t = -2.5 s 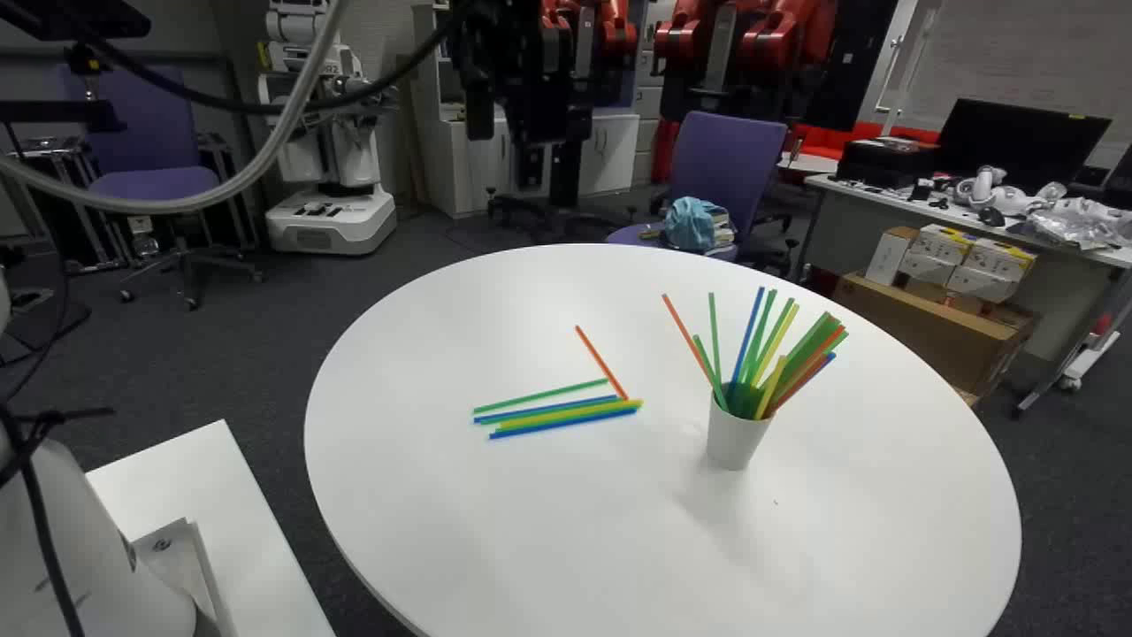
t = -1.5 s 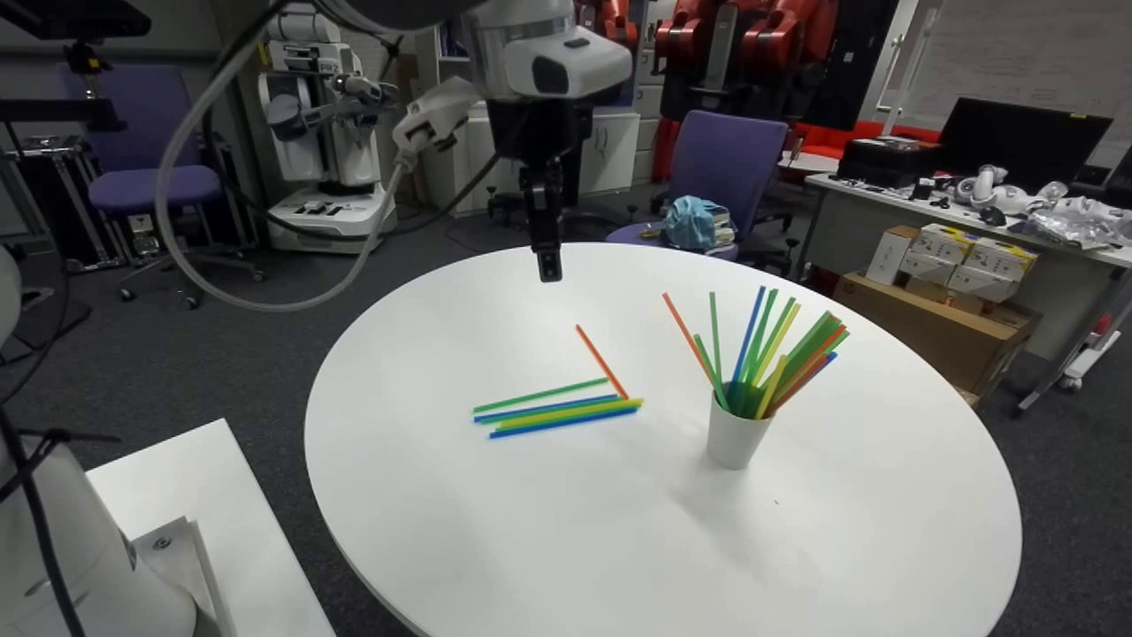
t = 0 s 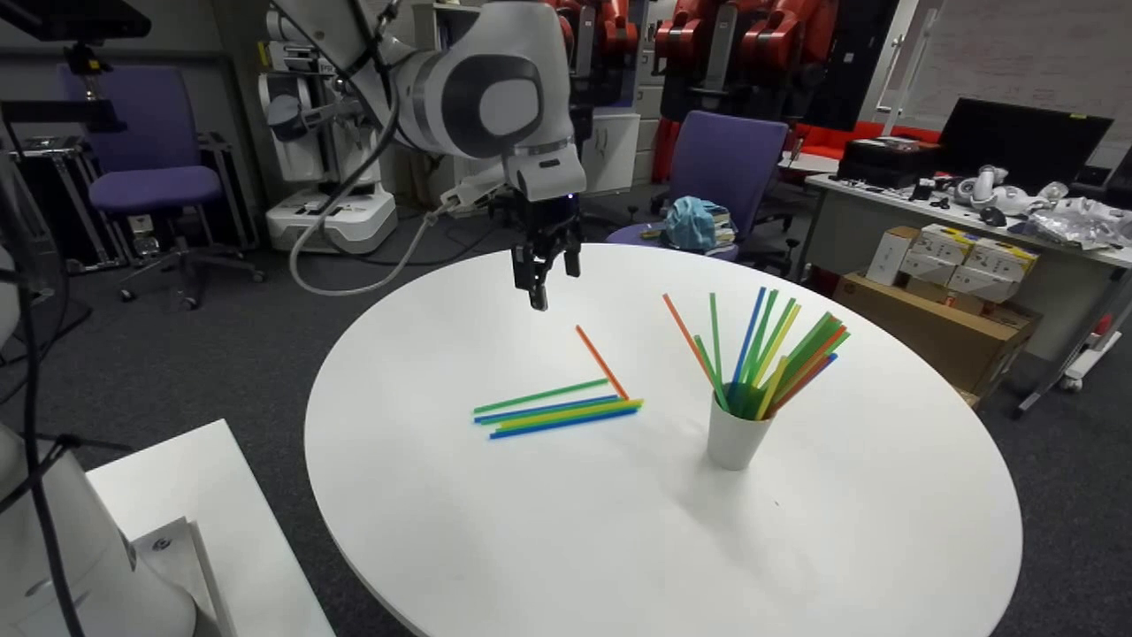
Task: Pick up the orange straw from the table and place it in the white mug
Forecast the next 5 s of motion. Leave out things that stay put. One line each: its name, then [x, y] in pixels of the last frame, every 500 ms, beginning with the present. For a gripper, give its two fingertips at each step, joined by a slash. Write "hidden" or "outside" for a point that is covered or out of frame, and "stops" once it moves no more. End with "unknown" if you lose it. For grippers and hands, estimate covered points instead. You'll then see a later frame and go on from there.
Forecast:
orange straw: [601, 363] [601, 363] [601, 363] [601, 363] [601, 363] [601, 363] [613, 361] [643, 357] [711, 308] [792, 224] [842, 168]
gripper: [544, 309]/[574, 277] [575, 339]/[612, 317] [563, 337]/[599, 319] [563, 342]/[599, 325] [559, 349]/[593, 333] [573, 360]/[605, 344] [595, 352]/[611, 344] [613, 348]/[614, 348] [693, 312]/[693, 312] [762, 229]/[762, 229] [822, 184]/[822, 184]

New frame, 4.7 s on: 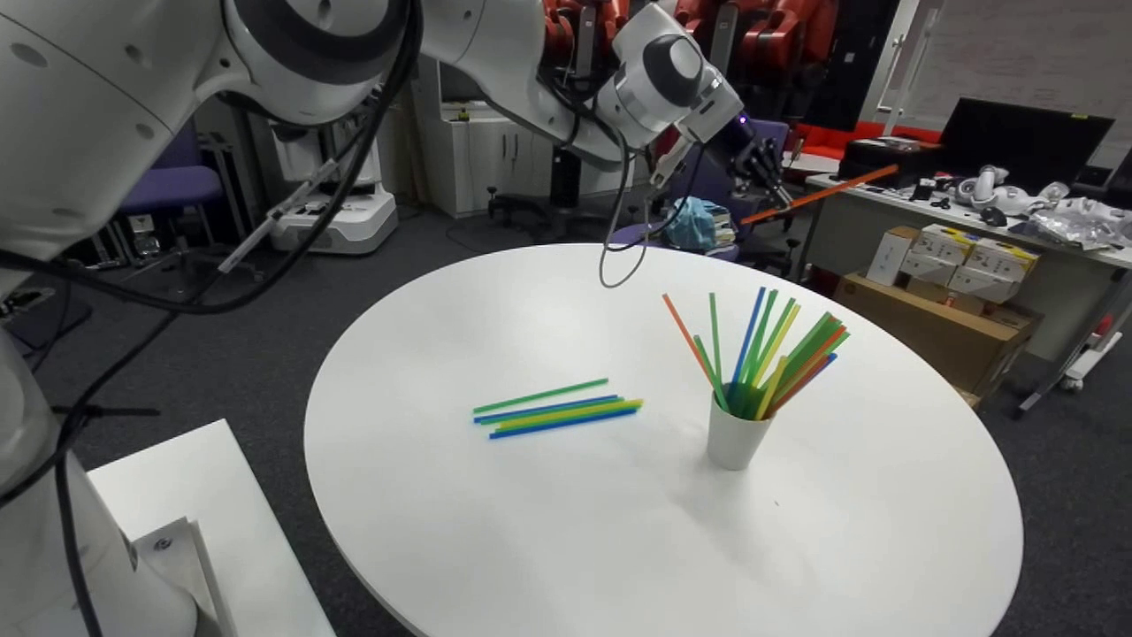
orange straw: [819, 195] [854, 155] [856, 124] [813, 192] [851, 212] [835, 226] [819, 241] [791, 310] [774, 354] stops
gripper: [788, 206]/[788, 206] [829, 185]/[829, 185] [843, 165]/[843, 165] [795, 229]/[794, 229] [830, 250]/[830, 250] [806, 269]/[806, 269] [799, 275]/[799, 274] [798, 281]/[796, 279] [795, 296]/[785, 282] [774, 304]/[769, 276] [736, 246]/[745, 215]

